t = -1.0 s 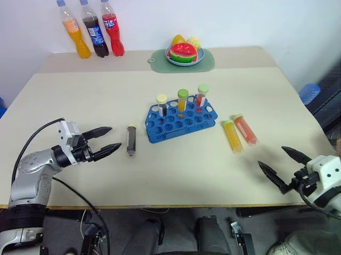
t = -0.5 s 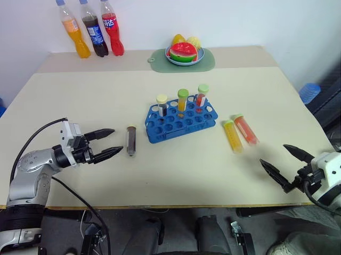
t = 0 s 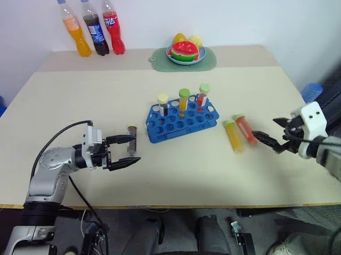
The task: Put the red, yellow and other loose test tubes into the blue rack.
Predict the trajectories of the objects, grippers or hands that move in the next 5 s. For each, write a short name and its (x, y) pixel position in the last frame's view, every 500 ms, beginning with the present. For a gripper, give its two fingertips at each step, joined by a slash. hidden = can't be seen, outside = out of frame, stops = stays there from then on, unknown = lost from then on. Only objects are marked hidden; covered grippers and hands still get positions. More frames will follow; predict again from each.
red test tube with green cap: (246, 129) (246, 129) (249, 118) (244, 106) (216, 102) (196, 99) (200, 108) (204, 109) stops
yellow test tube with green cap: (233, 137) (233, 137) (230, 134) (229, 134) (227, 134) (226, 133) (226, 133) (228, 134) (228, 134) (239, 136) (196, 117)
dark test tube with cream cap: (131, 141) (129, 141) (127, 141) (127, 142) (125, 142) (124, 142) (124, 142) (126, 141) stops
left gripper: (136, 138)/(141, 158) (139, 143)/(143, 164) (138, 146)/(142, 168) (139, 145)/(144, 166) (141, 142)/(148, 162) (143, 140)/(151, 160) (144, 140)/(151, 160) (151, 142)/(158, 163) (153, 147)/(159, 168) (148, 147)/(156, 167) (148, 142)/(156, 163)
right gripper: (251, 132)/(272, 120) (241, 129)/(257, 122) (239, 117)/(244, 113) (234, 103)/(242, 100) (208, 97)/(218, 94) (189, 94)/(200, 89) (187, 105)/(206, 92) (216, 134)/(233, 123) (217, 132)/(222, 130) (226, 133)/(232, 127) (184, 114)/(196, 105)

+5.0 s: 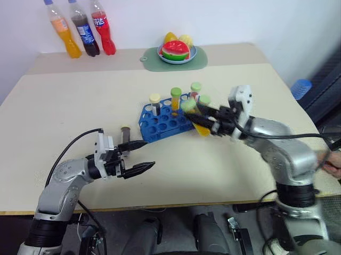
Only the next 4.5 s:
red test tube with green cap: (203, 109) (201, 109) (201, 109) (203, 109) (205, 109) (206, 110) (208, 110) stops
yellow test tube with green cap: (196, 117) (181, 108) (175, 107) (181, 112) (185, 115) (186, 116) (188, 116) stops
dark test tube with cream cap: (126, 141) (123, 142) (123, 142) (126, 141) (127, 140) (130, 131) (133, 121) (163, 109) (173, 116) (173, 117)
left gripper: (148, 142)/(156, 163) (141, 141)/(150, 159) (136, 140)/(145, 155) (134, 138)/(139, 145) (134, 134)/(136, 135) (135, 122)/(139, 124) (137, 110)/(142, 112) (162, 96)/(172, 103) (172, 106)/(182, 113) (172, 107)/(182, 113)
right gripper: (184, 114)/(196, 105) (171, 101)/(183, 96) (172, 107)/(183, 100) (189, 136)/(201, 119) (210, 155)/(222, 130) (212, 159)/(224, 133) (213, 163)/(225, 137) (219, 163)/(231, 137) (228, 167)/(242, 140) (228, 166)/(242, 140)

